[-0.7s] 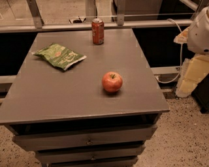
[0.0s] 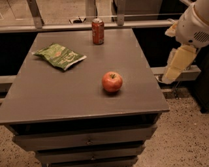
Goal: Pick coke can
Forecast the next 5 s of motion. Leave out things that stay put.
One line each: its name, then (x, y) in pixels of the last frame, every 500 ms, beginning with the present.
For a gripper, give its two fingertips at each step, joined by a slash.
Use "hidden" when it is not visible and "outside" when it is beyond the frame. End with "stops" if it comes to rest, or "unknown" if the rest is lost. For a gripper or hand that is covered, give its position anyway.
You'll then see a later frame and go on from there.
robot gripper: (166, 82)/(169, 61) (146, 67)/(151, 50) (127, 53)/(133, 38) (121, 48)/(127, 34) (115, 42)/(122, 30) (106, 39)/(112, 28) (98, 39)/(104, 28) (95, 38)/(100, 27) (92, 38)/(97, 26) (92, 34)/(95, 28) (93, 34)/(95, 28)

